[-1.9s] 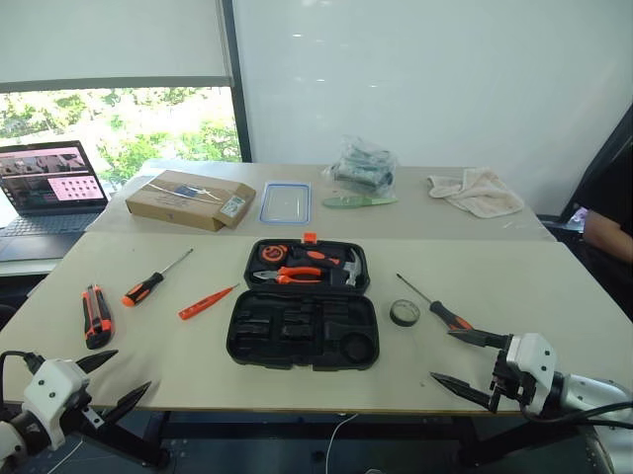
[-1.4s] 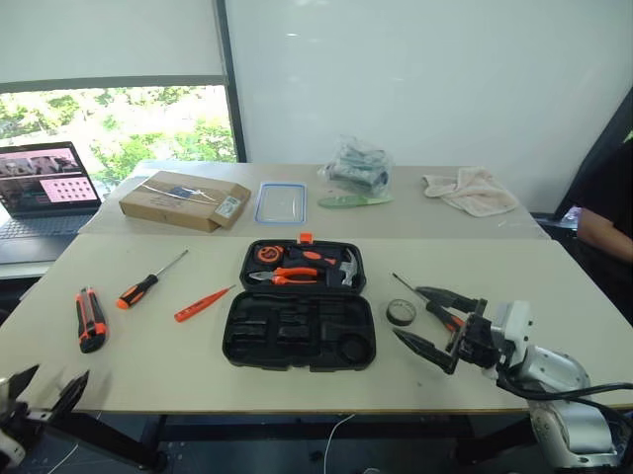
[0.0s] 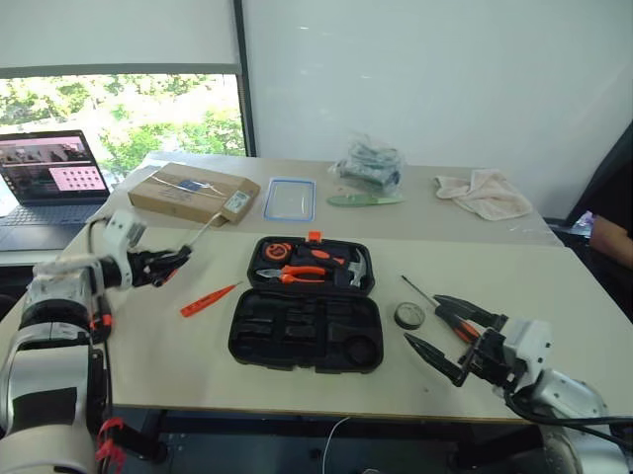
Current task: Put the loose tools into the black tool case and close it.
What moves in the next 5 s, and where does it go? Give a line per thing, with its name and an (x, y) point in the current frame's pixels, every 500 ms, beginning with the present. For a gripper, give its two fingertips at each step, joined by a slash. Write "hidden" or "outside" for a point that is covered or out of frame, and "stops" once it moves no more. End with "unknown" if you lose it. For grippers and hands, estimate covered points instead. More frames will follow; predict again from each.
black tool case: (308, 306) (308, 305) (312, 304) (318, 305) (318, 302) (318, 303) (322, 305) (315, 306) (315, 305) (316, 305) (306, 304)
orange and black screwdriver: (183, 254) (274, 295) (297, 301) (305, 299) (303, 297) (303, 298) (306, 302) (301, 304) (300, 303) (301, 303) (292, 302)
orange and black screwdriver: (443, 311) (443, 312) (448, 313) (456, 315) (451, 313) (450, 313) (452, 315) (446, 314) (447, 314) (451, 312) (386, 277)
orange voltage tester pen: (209, 300) (209, 300) (213, 299) (221, 296) (216, 297) (216, 298) hidden (213, 303) (215, 301) (214, 301) (205, 303)
orange and black utility knife: (98, 313) (99, 312) (106, 308) (115, 304) (110, 305) (110, 307) (116, 309) (107, 314) (108, 313) (105, 313) (94, 319)
left gripper: (186, 250)/(190, 257) (265, 289)/(264, 297) (286, 298)/(284, 305) (296, 296)/(293, 303) (304, 290)/(302, 295) (301, 291)/(298, 297) (307, 294)/(304, 300) (233, 296)/(239, 323) (222, 314)/(229, 356) (232, 306)/(241, 347) (227, 309)/(239, 348)
right gripper: (433, 296)/(404, 334) (442, 303)/(413, 341) (436, 312)/(409, 353) (426, 321)/(401, 363) (424, 326)/(400, 370) (424, 324)/(400, 367) (425, 322)/(400, 363) (508, 361)/(473, 391) (508, 317)/(476, 341) (471, 313)/(457, 324) (387, 276)/(387, 287)

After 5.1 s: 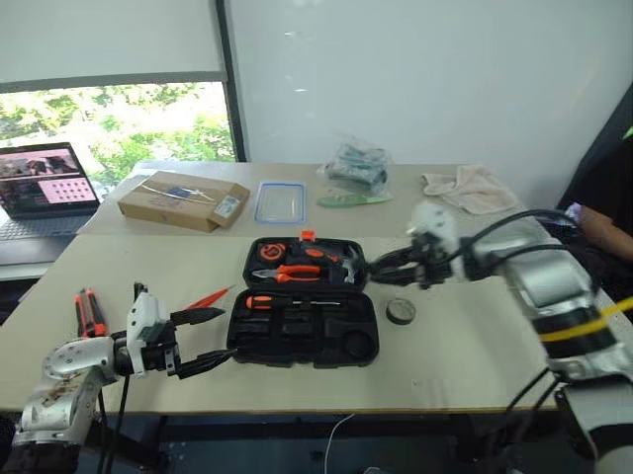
orange and black screwdriver: (369, 269) (336, 308) (332, 311) (336, 314) (333, 314) (328, 316) (327, 316) (326, 315) (324, 315) (323, 315) (318, 316)
left gripper: (226, 311)/(237, 350) (219, 319)/(232, 357) (219, 316)/(232, 355) (216, 317)/(230, 355) (214, 317)/(228, 354) (212, 321)/(228, 358) (212, 320)/(228, 357) (173, 329)/(196, 360) (124, 341)/(156, 363) (75, 353)/(117, 366) (188, 290)/(210, 310)
right gripper: (368, 267)/(370, 277) (351, 302)/(351, 315) (346, 305)/(347, 317) (351, 263)/(350, 291) (381, 302)/(379, 309) (371, 306)/(368, 313) (327, 309)/(325, 315) (344, 305)/(340, 321) (369, 299)/(362, 328) (395, 293)/(384, 335) (384, 275)/(371, 319)

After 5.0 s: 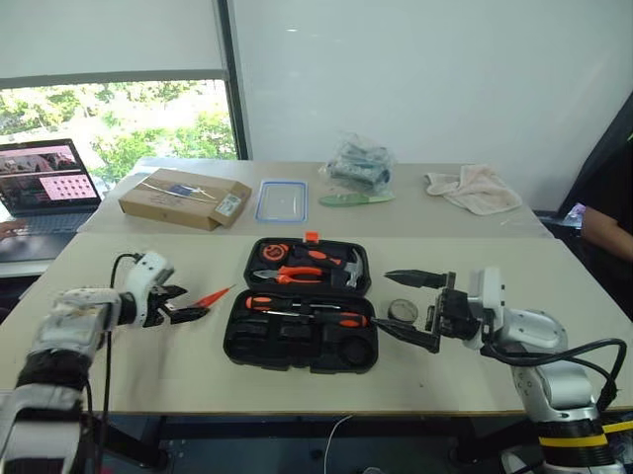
orange voltage tester pen: (203, 303) (207, 296) (288, 305) (289, 319) (281, 319) (280, 319) (282, 319) (280, 320) (274, 322) (282, 319) (276, 320)
left gripper: (188, 290)/(210, 310) (208, 290)/(214, 298) (274, 298)/(276, 309) (278, 310)/(278, 324) (281, 305)/(280, 326) (285, 295)/(284, 306) (285, 315)/(283, 320) (281, 311)/(279, 317) (231, 293)/(237, 307) (48, 369)/(91, 363) (61, 308)/(98, 295)
right gripper: (384, 275)/(371, 319) (387, 281)/(372, 328) (402, 284)/(386, 333) (401, 286)/(386, 333) (397, 289)/(381, 335) (398, 290)/(383, 337) (398, 289)/(383, 336) (398, 288)/(383, 335) (398, 286)/(382, 331) (388, 287)/(373, 333) (376, 283)/(362, 331)

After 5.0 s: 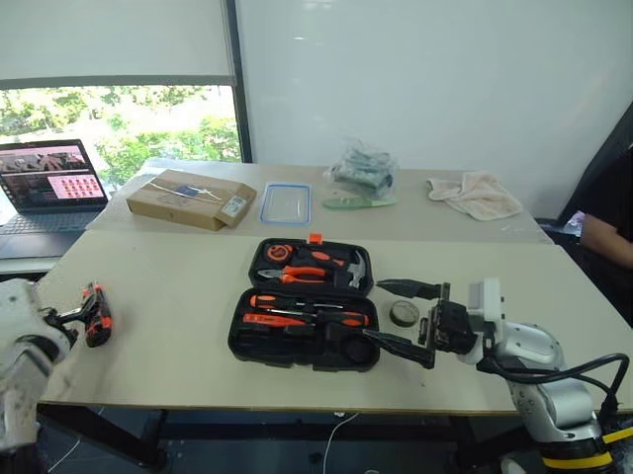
orange and black utility knife: (97, 315) (97, 314) (120, 278) (261, 307) (284, 340) (294, 338) (295, 345) (296, 347) (297, 348) (298, 350) (292, 350)
left gripper: (61, 308)/(98, 295) (87, 307)/(113, 307) (112, 279)/(136, 275) (249, 301)/(253, 318) (272, 332)/(271, 351) (286, 330)/(284, 351) (294, 320)/(289, 344) (297, 327)/(294, 333) (299, 331)/(296, 337) (288, 330)/(287, 341) (235, 313)/(241, 351)
right gripper: (376, 283)/(362, 331) (376, 282)/(362, 330) (381, 287)/(367, 334) (396, 293)/(381, 340) (405, 299)/(386, 344) (402, 294)/(382, 340) (401, 292)/(381, 337) (401, 290)/(381, 334) (400, 290)/(380, 333) (413, 300)/(393, 342) (483, 351)/(459, 387)

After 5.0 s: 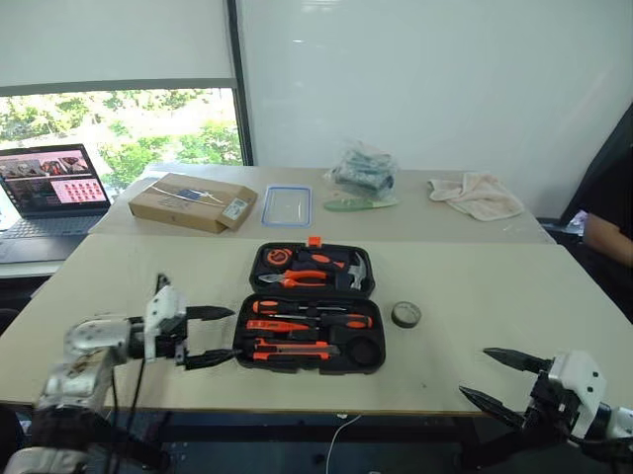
orange and black utility knife: (292, 350) (294, 350) (294, 350) (295, 350) (294, 350) (296, 351) (295, 352) (293, 353) (294, 361) stops
roll of black tape: (405, 315) (410, 316) (411, 317) (371, 338) (366, 346) (369, 352) (368, 354) (367, 354) (369, 363) stops
left gripper: (235, 313)/(241, 351) (235, 297)/(243, 337) (249, 305)/(254, 349) (252, 318)/(256, 366) (250, 322)/(254, 370) (226, 303)/(235, 344) (225, 294)/(234, 320) (248, 295)/(247, 304) (249, 305)/(247, 311) (251, 281)/(250, 286) (260, 277)/(259, 282)
right gripper: (483, 351)/(459, 387) (429, 311)/(417, 348) (410, 316)/(405, 331) (371, 342)/(366, 354) (364, 350)/(362, 364) (374, 332)/(381, 369) (384, 315)/(389, 346) (376, 303)/(377, 314) (383, 311)/(384, 319) (382, 288)/(383, 294) (370, 281)/(371, 286)

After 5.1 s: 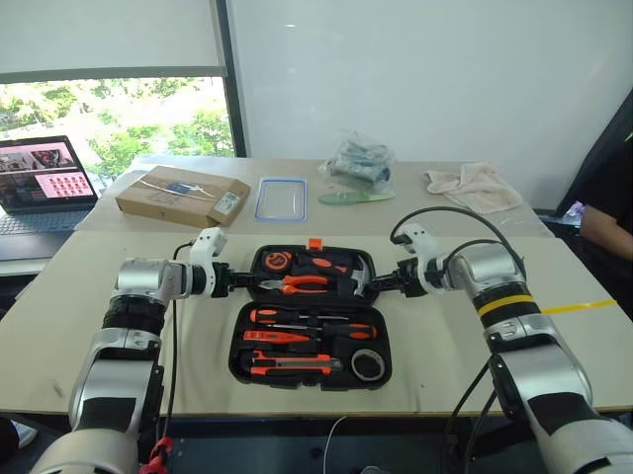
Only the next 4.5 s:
black tool case: (311, 320) (312, 311) (315, 311) (318, 347) (319, 344) (320, 341) (319, 335) (321, 332) stops
left gripper: (262, 277)/(261, 282) (253, 276)/(252, 281) (240, 283)/(243, 293) (231, 322)/(236, 351) (245, 312)/(246, 329) (259, 301)/(256, 308) (271, 303)/(270, 309) (291, 302)/(293, 309) (310, 302)/(312, 307) (311, 302)/(314, 308)
right gripper: (367, 281)/(368, 286) (371, 277)/(371, 282) (389, 283)/(388, 293) (408, 306)/(404, 338) (394, 342)/(391, 360) (381, 378)/(379, 383) (373, 371)/(367, 380) (366, 375)/(355, 390) (357, 379)/(349, 390) (344, 370)/(341, 375)

